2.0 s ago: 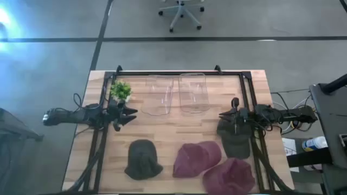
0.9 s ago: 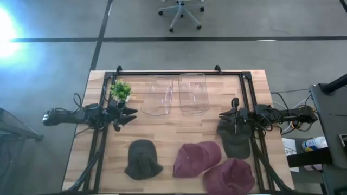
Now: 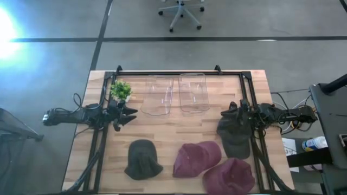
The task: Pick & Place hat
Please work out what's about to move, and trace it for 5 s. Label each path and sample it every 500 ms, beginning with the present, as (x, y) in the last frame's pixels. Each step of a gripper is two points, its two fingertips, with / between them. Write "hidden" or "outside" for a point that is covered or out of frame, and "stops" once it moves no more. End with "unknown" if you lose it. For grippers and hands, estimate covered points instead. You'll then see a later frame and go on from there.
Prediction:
robot's left gripper: (138, 113)/(137, 118) (138, 113)/(137, 118) (138, 113)/(137, 118) (138, 113)/(137, 118) (138, 113)/(137, 118) (138, 110)/(136, 111) (139, 117)/(138, 117) (134, 133)/(135, 137) (136, 136)/(136, 140) (137, 143)/(137, 146) (139, 148)/(138, 150)
robot's right gripper: (221, 114)/(221, 113) (238, 107)/(236, 106) (210, 115)/(210, 115) (205, 142)/(206, 142) (174, 140)/(176, 138) (166, 143)/(168, 140) (171, 144)/(173, 140) (176, 149)/(179, 145) (176, 150)/(179, 146) (175, 153)/(177, 149) (172, 150)/(174, 146)

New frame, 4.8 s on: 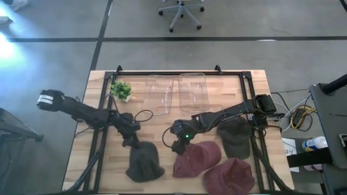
dark gray baseball cap: (145, 162) (148, 167) (158, 161) (145, 82) (152, 88) (159, 94) (165, 100) (167, 105) (169, 109) (170, 108) (170, 100)
robot's left gripper: (140, 145)/(139, 148) (138, 153)/(137, 153) (140, 148)/(140, 148) (130, 93)/(130, 93) (138, 96)/(138, 96) (139, 105)/(139, 105) (142, 108)/(142, 108) (151, 115)/(151, 116) (151, 121)/(150, 121) (155, 112)/(155, 113) (152, 107)/(152, 107)
robot's right gripper: (172, 151)/(175, 147) (172, 149)/(174, 145) (173, 145)/(176, 140) (192, 103)/(197, 100) (186, 108)/(191, 105) (193, 91)/(198, 89) (179, 95)/(182, 93) (162, 109)/(163, 105) (167, 114)/(164, 109) (172, 120)/(167, 115) (183, 115)/(177, 111)

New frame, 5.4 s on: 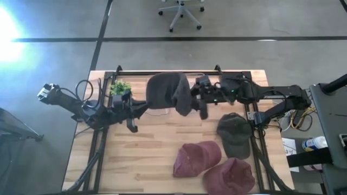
dark gray baseball cap: (169, 92) (156, 74) (152, 71) (154, 79) (160, 76) (163, 78) (175, 73) (174, 102) (169, 126) (162, 144) (159, 151)
robot's left gripper: (152, 102)/(152, 102) (148, 89)/(148, 89) (142, 85)/(142, 85) (140, 88)/(140, 88) (142, 86)/(142, 86) (144, 86)/(144, 86) (148, 93)/(150, 96) (152, 101)/(155, 107) (151, 128)/(153, 133) (154, 140)/(156, 145) (148, 145)/(149, 150)
robot's right gripper: (179, 101)/(179, 96) (203, 71)/(209, 68) (184, 96)/(188, 95) (164, 103)/(168, 103) (158, 89)/(162, 89) (158, 86)/(160, 85) (167, 84)/(167, 84) (174, 113)/(174, 113) (177, 144)/(177, 144) (161, 153)/(162, 151) (154, 156)/(157, 152)

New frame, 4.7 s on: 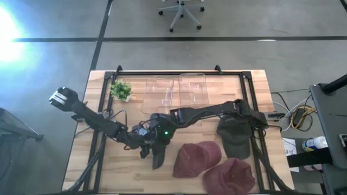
dark gray baseball cap: (159, 147) (160, 154) (160, 154) (156, 155) (155, 156) (156, 157) (152, 160) (151, 163) (150, 163) (149, 160) (150, 159)
robot's left gripper: (154, 141)/(156, 146) (142, 146)/(143, 151) (148, 152)/(148, 158) (150, 158)/(151, 163) (150, 153)/(152, 158) (151, 154)/(153, 159) (149, 147)/(150, 152) (148, 143)/(150, 148) (145, 148)/(147, 153) (146, 144)/(148, 148) (127, 146)/(129, 151)
robot's right gripper: (154, 155)/(156, 153) (156, 155)/(160, 151) (161, 132)/(165, 128) (161, 127)/(162, 126) (153, 144)/(154, 144) (156, 154)/(156, 154) (152, 152)/(153, 151) (151, 152)/(151, 152) (154, 151)/(154, 150) (152, 146)/(152, 145) (157, 149)/(158, 146)

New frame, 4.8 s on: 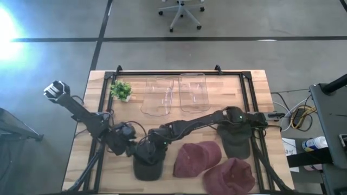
dark gray baseball cap: (149, 159) (151, 159) (153, 158) (155, 157) (157, 157) (159, 157) (159, 157) (158, 156) (156, 146) (152, 124) (151, 105)
robot's left gripper: (136, 139)/(138, 144) (130, 148)/(133, 153) (142, 143)/(144, 147) (135, 150)/(137, 154) (141, 152)/(142, 155) (145, 148)/(146, 151) (145, 149)/(146, 152) (145, 153)/(146, 158) (146, 153)/(146, 153) (136, 123)/(136, 123) (131, 104)/(131, 104)
robot's right gripper: (155, 148)/(156, 146) (157, 149)/(158, 146) (157, 151)/(158, 148) (158, 149)/(159, 146) (157, 152)/(159, 147) (152, 151)/(157, 148) (165, 155)/(170, 151) (167, 161)/(172, 157) (167, 157)/(171, 152) (168, 133)/(173, 130) (159, 111)/(165, 110)

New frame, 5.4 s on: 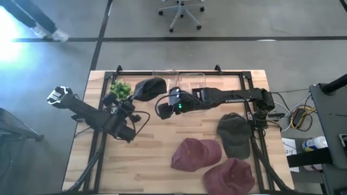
dark gray baseball cap: (150, 89) (149, 80) (151, 76) (155, 76) (157, 77) (158, 77) (158, 75) (162, 78) (164, 84) (167, 88) (170, 90)
clear plastic container: (194, 93) (194, 93) (194, 93) (194, 93) (194, 93) (194, 93) (194, 93) (194, 93) (195, 93) (199, 95) (202, 97)
robot's left gripper: (133, 96)/(133, 96) (132, 85)/(132, 85) (138, 82)/(138, 82) (141, 82)/(141, 82) (144, 83)/(144, 83) (146, 87)/(148, 89) (141, 98)/(145, 102) (130, 101)/(134, 105) (130, 106)/(135, 108) (132, 108)/(136, 110) (134, 108)/(139, 111)
robot's right gripper: (161, 109)/(167, 108) (159, 93)/(163, 93) (158, 77)/(162, 79) (156, 81)/(160, 82) (151, 81)/(154, 82) (155, 77)/(155, 77) (161, 74)/(161, 74) (160, 86)/(160, 86) (164, 84)/(164, 84) (173, 97)/(173, 97) (172, 95)/(172, 95)

